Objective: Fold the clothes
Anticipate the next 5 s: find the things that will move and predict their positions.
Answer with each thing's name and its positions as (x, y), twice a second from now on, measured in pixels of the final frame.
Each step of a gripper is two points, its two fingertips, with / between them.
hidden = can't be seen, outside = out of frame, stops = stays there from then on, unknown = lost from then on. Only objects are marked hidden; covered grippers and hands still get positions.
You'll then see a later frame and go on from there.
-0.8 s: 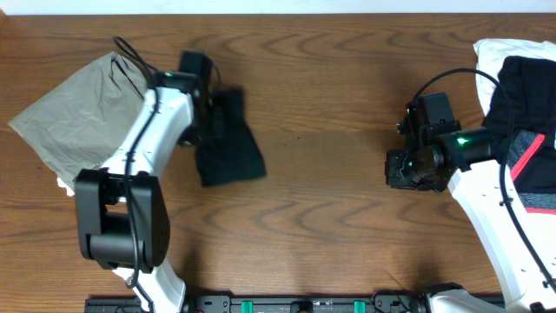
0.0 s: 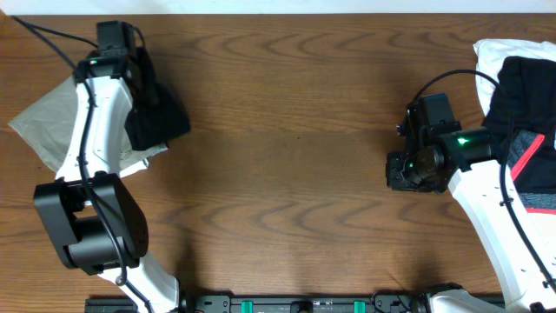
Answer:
folded black garment: (155, 107) (135, 103) (107, 108) (100, 112) (94, 116) (89, 120) stops
robot's left gripper: (127, 99)/(129, 99) (107, 103)/(108, 103) (76, 111)/(78, 110) (45, 138)/(71, 116) (51, 102)/(60, 76) (48, 92)/(56, 69) (51, 92)/(58, 70) (67, 133)/(69, 110) (50, 116)/(63, 87) (147, 61)/(190, 54) (169, 96)/(213, 94)
robot's right gripper: (393, 178)/(403, 179) (393, 179)/(403, 180) (393, 180)/(404, 181) (393, 180)/(405, 181) (394, 180)/(408, 181) (393, 178)/(408, 179) (392, 179)/(406, 180) (393, 182)/(408, 183) (379, 168)/(417, 170) (376, 122)/(420, 127) (396, 132)/(442, 138)

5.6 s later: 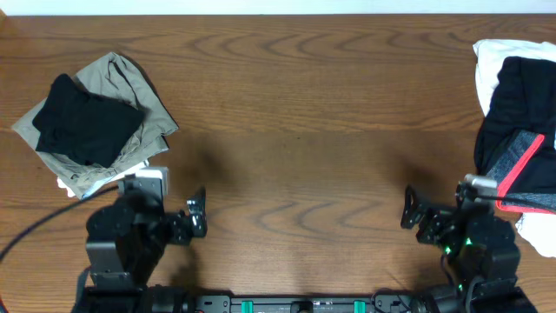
robot's left gripper: (155, 187)/(203, 191) (159, 212)/(206, 215) (159, 213)/(206, 215) (158, 213)/(205, 215) (158, 213)/(205, 215) (158, 213)/(205, 215) (158, 213)/(205, 215) (156, 206)/(201, 207) (148, 174)/(195, 174) stops
robot's right gripper: (411, 189)/(456, 197) (409, 223)/(454, 234) (413, 222)/(457, 233) (412, 191)/(460, 192) (401, 175)/(448, 173) stops

